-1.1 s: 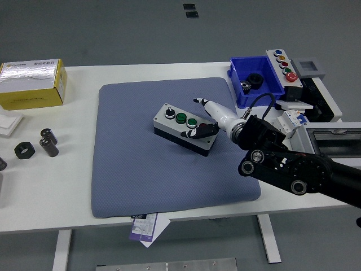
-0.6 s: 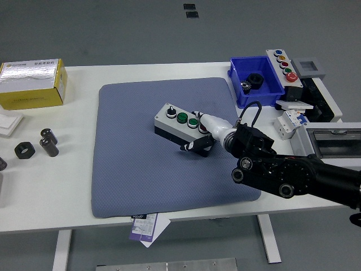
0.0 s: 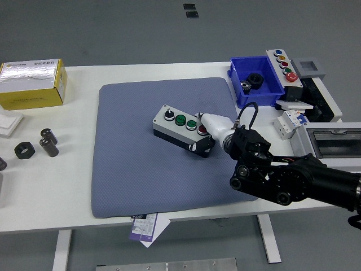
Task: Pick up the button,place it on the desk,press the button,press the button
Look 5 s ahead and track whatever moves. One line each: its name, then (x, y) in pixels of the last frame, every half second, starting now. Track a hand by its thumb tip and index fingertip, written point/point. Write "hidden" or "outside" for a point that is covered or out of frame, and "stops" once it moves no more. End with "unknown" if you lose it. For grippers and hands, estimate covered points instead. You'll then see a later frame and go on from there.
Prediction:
grey four-button control box: (184, 130) (183, 111) (166, 152) (174, 168) (176, 170) (179, 172) (180, 172) (181, 171) (181, 167) stops
white five-fingered robot hand: (188, 148)/(195, 115) (188, 131)/(193, 95) (181, 169)/(165, 131) (187, 184)/(176, 147) (188, 183)/(174, 150) (190, 183)/(177, 151) (191, 184)/(179, 151) (193, 181)/(180, 146) (193, 176)/(181, 142) (201, 162)/(187, 132) (213, 152)/(197, 126)

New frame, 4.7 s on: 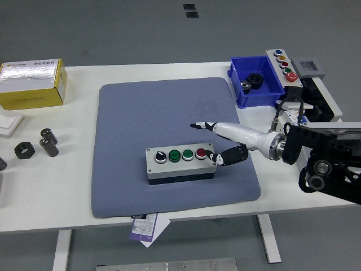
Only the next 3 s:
white five-fingered robot hand: (206, 153)/(191, 125) (217, 152)/(202, 126) (224, 153)/(209, 129) (218, 160)/(202, 143) (218, 164)/(202, 149) (218, 165)/(203, 148) (220, 155)/(201, 138)

